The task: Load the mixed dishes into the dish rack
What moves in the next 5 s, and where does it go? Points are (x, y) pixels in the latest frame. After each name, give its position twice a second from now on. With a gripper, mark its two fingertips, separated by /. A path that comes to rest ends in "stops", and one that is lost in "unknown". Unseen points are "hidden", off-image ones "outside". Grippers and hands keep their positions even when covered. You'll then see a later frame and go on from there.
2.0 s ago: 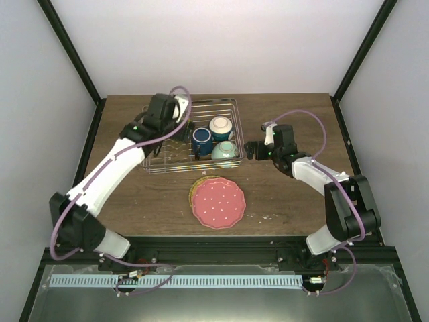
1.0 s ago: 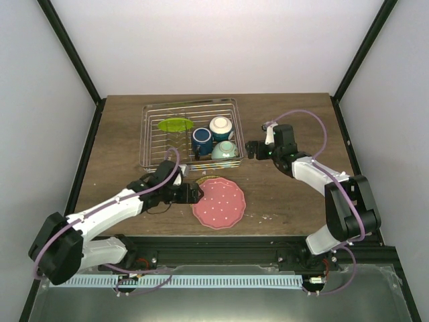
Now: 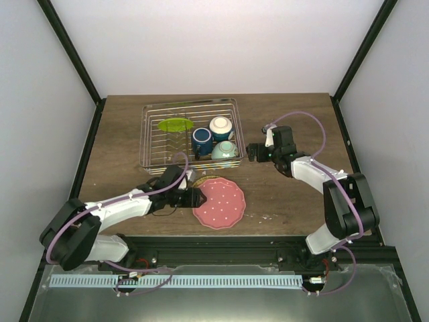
pink polka-dot plate: (219, 203) (221, 205) (218, 208) (212, 201) (206, 190) (198, 170) (185, 136) (172, 114) (170, 121) (173, 125) (175, 127)
robot's left gripper: (195, 200)/(206, 200) (200, 201)/(202, 200) (197, 202)/(199, 202) (192, 194)/(195, 194) (184, 178)/(187, 179) (176, 164)/(179, 165) (165, 124)/(168, 126) (162, 107)/(164, 110) (171, 113)/(171, 115) (176, 117)/(177, 120) (179, 119)/(179, 122)

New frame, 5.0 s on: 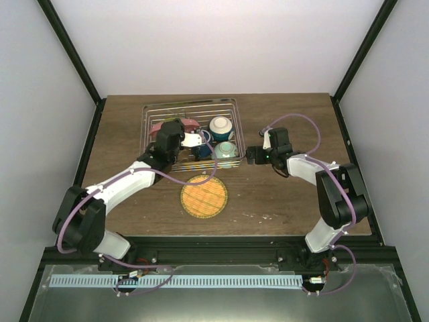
yellow woven plate: (204, 197) (204, 197) (204, 197) (204, 197) (204, 197) (204, 197) (206, 197) (210, 198) (214, 198) (206, 190) (186, 130)
robot's left gripper: (179, 120)/(179, 122) (182, 122)/(182, 124) (183, 116)/(184, 126) (180, 107)/(184, 123) (176, 123)/(193, 136) (163, 184)/(182, 186) (171, 198)/(188, 197) (182, 199)/(195, 198) (194, 195)/(196, 195) (189, 191)/(190, 191) (165, 126)/(166, 126)

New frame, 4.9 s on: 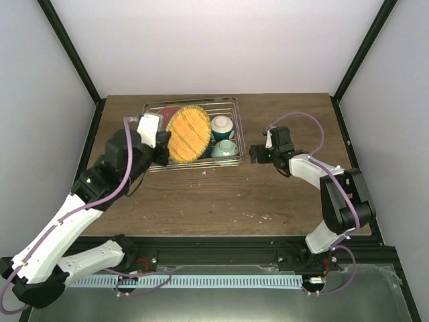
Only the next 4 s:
yellow woven plate: (188, 134) (167, 109) (172, 121) (172, 129) (172, 131) stops
robot's left gripper: (169, 133)/(170, 133) (158, 110)/(159, 111) (171, 118)/(172, 119) (180, 127)/(180, 128) (181, 129)/(181, 130) (183, 126)/(183, 127) (186, 121)/(185, 127) (194, 103)/(193, 126) (142, 80)/(169, 89)

